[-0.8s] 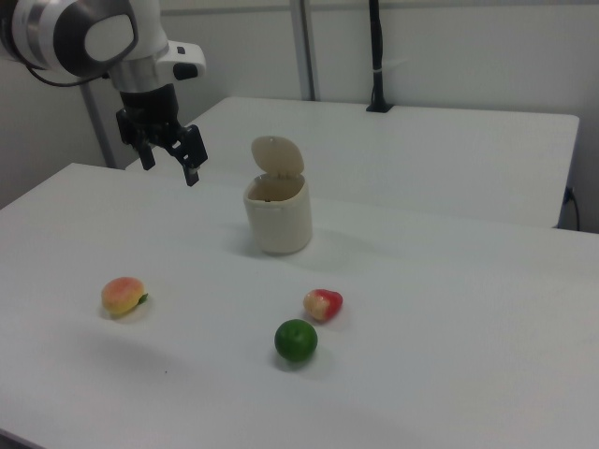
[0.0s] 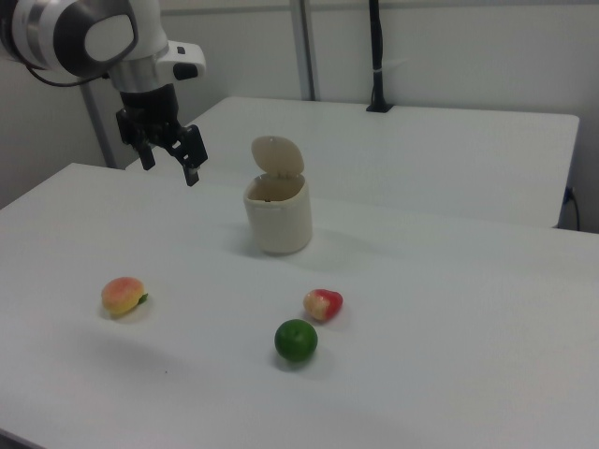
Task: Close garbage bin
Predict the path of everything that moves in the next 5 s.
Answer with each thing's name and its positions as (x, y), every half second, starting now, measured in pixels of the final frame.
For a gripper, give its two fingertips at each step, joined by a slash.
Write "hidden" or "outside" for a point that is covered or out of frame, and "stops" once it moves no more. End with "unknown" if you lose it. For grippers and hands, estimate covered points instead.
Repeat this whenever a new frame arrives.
gripper: (193, 182)/(154, 169) (193, 182)/(154, 169) (180, 184)/(170, 181) (168, 180)/(167, 180) (193, 168)/(192, 168) (237, 137)/(237, 136) (263, 115)/(263, 115) (267, 109)/(267, 109) (277, 128)/(277, 128) (282, 138)/(282, 138) (266, 162)/(266, 162)

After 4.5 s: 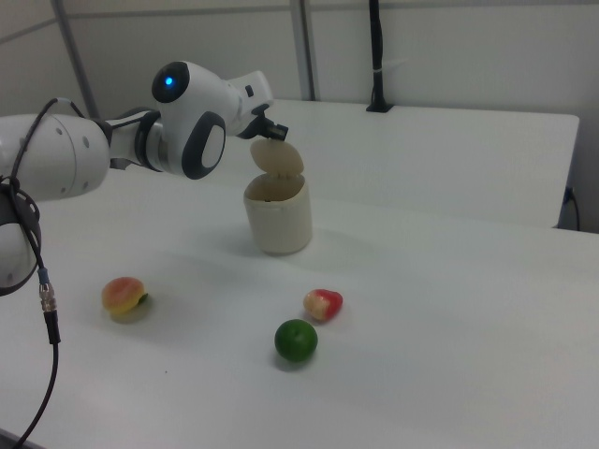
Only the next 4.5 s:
cream garbage bin lid: (277, 158) (276, 167) (276, 176) (275, 186) stops
gripper: (281, 139)/(281, 138) (266, 164)/(265, 164) (266, 183)/(266, 183) (270, 195)/(269, 195) (270, 197)/(269, 196) (268, 186)/(267, 186) (243, 179)/(221, 172) (209, 176)/(173, 163) (173, 171)/(135, 157) (189, 171)/(146, 163)

